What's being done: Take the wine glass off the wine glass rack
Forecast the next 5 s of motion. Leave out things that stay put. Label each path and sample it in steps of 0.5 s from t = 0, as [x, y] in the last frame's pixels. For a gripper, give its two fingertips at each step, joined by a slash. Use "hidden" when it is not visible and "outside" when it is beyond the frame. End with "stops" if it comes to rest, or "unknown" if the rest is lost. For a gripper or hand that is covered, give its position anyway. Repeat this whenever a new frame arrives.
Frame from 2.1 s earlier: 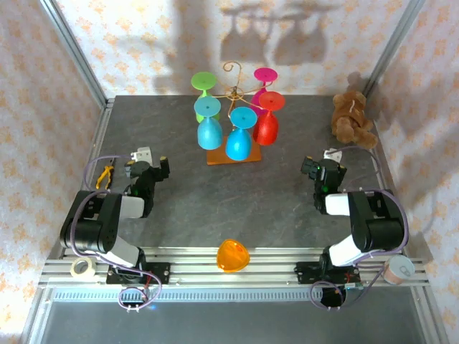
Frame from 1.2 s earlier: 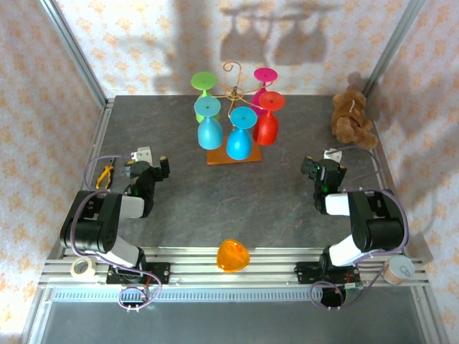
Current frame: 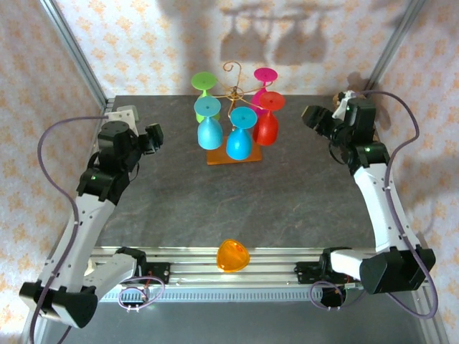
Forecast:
robot's left gripper: [133, 130]/[155, 127] [145, 131]/[165, 129] [146, 132]/[166, 130] [146, 132]/[166, 130] [145, 132]/[165, 130] [144, 131]/[165, 130] [142, 131]/[163, 129] [141, 131]/[162, 130] [149, 133]/[170, 135] stops
robot's right gripper: [307, 112]/[321, 120] [292, 99]/[298, 107] [288, 93]/[292, 102] [279, 98]/[283, 106] [279, 98]/[282, 105] [278, 100]/[280, 103] [278, 100]/[279, 100] [278, 97]/[278, 97] [273, 101]/[273, 101] [272, 100]/[272, 100] [270, 97]/[270, 97]

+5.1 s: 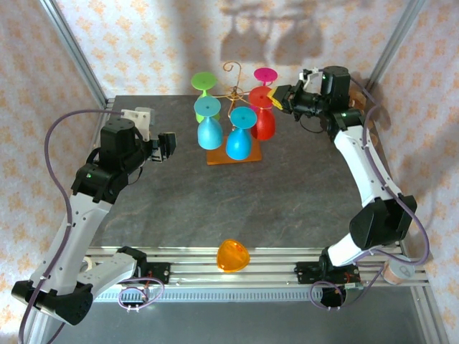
red wine glass: [263, 115] [263, 110] [264, 106] [275, 106] [291, 119] [297, 148] [285, 182] [262, 193] [239, 194] [229, 189] [226, 185]
robot's left gripper: [150, 133]/[171, 135] [149, 133]/[171, 135] [149, 133]/[171, 135] [149, 133]/[170, 135] [148, 143]/[169, 145] [142, 167]/[160, 168] [151, 189]/[167, 188] [159, 189]/[175, 187] [172, 194]/[186, 190] [179, 201]/[192, 194] [187, 206]/[198, 196]
robot's right gripper: [269, 96]/[269, 96] [268, 91]/[268, 91] [270, 87]/[270, 87] [282, 85]/[282, 85] [298, 96]/[298, 96] [302, 143]/[302, 143] [290, 171]/[290, 171] [262, 187]/[262, 187] [232, 193]/[232, 193] [217, 199]/[217, 199] [208, 205]/[208, 205]

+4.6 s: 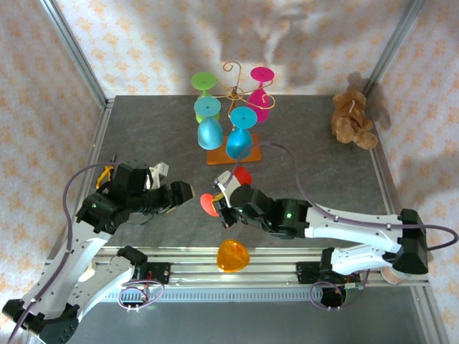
red wine glass: [228, 188] [225, 184] [224, 180] [225, 176] [225, 173] [226, 172] [226, 173] [225, 174] [224, 174] [221, 172] [220, 172]
robot's left gripper: [180, 202]/[194, 194] [188, 205]/[199, 195] [193, 201]/[201, 192] [197, 196]/[203, 189] [199, 194]/[203, 189] [201, 190]/[201, 190] stops
robot's right gripper: [215, 200]/[215, 200] [208, 204]/[208, 204] [208, 200]/[208, 200] [205, 198]/[205, 198] [203, 195]/[203, 195] [202, 196]/[202, 196] [200, 201]/[203, 197] [198, 193]/[206, 185] [217, 177]/[231, 167] [227, 172]/[243, 163] [214, 171]/[225, 164]

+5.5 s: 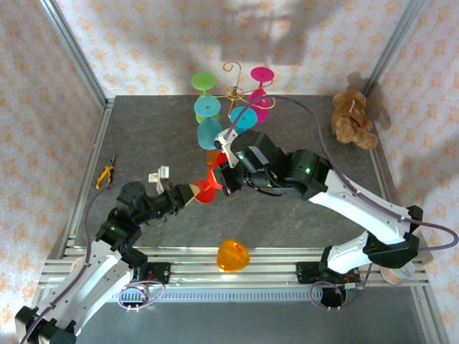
red wine glass: [219, 172] [237, 177] [261, 178] [280, 172] [277, 169] stops
robot's left gripper: [198, 190]/[199, 189] [193, 191]/[196, 186] [181, 188]/[188, 184] [179, 185]/[188, 182] [181, 183]/[190, 180] [181, 182]/[190, 179] [180, 177]/[190, 174] [180, 157]/[190, 155] [179, 127]/[189, 124] [183, 119]/[193, 115] [183, 118]/[193, 115]
robot's right gripper: [216, 171]/[216, 171] [229, 176]/[229, 176] [255, 180]/[256, 180] [276, 165]/[276, 165] [269, 161]/[269, 161] [264, 162]/[271, 161] [268, 152]/[279, 151] [296, 134]/[306, 138] [284, 86]/[292, 94] [281, 66]/[286, 75] [275, 65]/[279, 72]

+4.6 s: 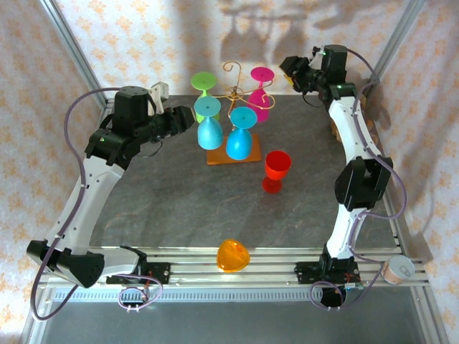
pink wine glass: [260, 95] [260, 95] [260, 95] [264, 93] [265, 94] [265, 95] [268, 95] [256, 90] [253, 80] [269, 79] [286, 84]
robot's left gripper: [184, 119]/[193, 115] [184, 118]/[193, 115] [182, 119]/[191, 116] [182, 122]/[191, 118] [181, 121]/[191, 117] [181, 122]/[190, 118] [180, 124]/[189, 121] [179, 125]/[188, 122] [177, 124]/[187, 121] [177, 124]/[186, 121] [174, 129]/[184, 126]
robot's right gripper: [280, 66]/[285, 75] [273, 65]/[277, 73] [269, 71]/[272, 76] [271, 72]/[272, 74] [271, 72]/[271, 72] [276, 72]/[276, 72] [277, 72]/[277, 72] [264, 67]/[264, 67] [260, 58]/[260, 58] [273, 54]/[273, 54] [293, 60]/[293, 60]

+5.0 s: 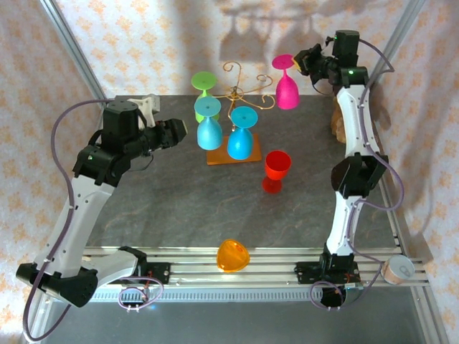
pink wine glass: [286, 84] [300, 100] [303, 124] [289, 159] [259, 179] [224, 197] [213, 205] [216, 193] [216, 187] [214, 183] [216, 180]
robot's left gripper: [174, 129]/[184, 127] [167, 141]/[178, 139] [165, 154]/[176, 152] [163, 160]/[174, 159] [160, 182]/[171, 179] [160, 193]/[171, 189] [168, 202]/[180, 197] [180, 211]/[190, 203] [188, 205]/[195, 196] [190, 204]/[195, 196] [191, 204]/[195, 197]
robot's right gripper: [293, 60]/[293, 60] [313, 60]/[313, 60] [309, 104]/[309, 104] [296, 138]/[296, 138] [258, 170]/[258, 170] [212, 190]/[212, 190] [199, 212]/[199, 212] [199, 206]/[199, 206] [196, 201]/[196, 201] stops

